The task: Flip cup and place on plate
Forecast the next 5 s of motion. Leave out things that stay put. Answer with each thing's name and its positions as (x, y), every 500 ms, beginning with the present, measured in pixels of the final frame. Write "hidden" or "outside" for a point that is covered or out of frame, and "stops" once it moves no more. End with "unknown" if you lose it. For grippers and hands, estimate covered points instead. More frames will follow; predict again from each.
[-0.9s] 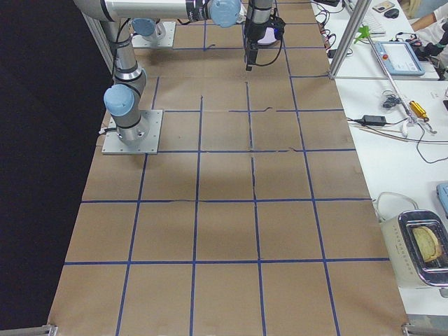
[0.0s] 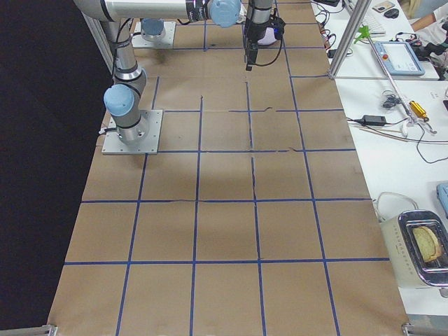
white cup: (241, 13) (241, 13) (241, 13) (241, 13) (241, 13) (241, 13) hidden hidden hidden (267, 33) (267, 33)

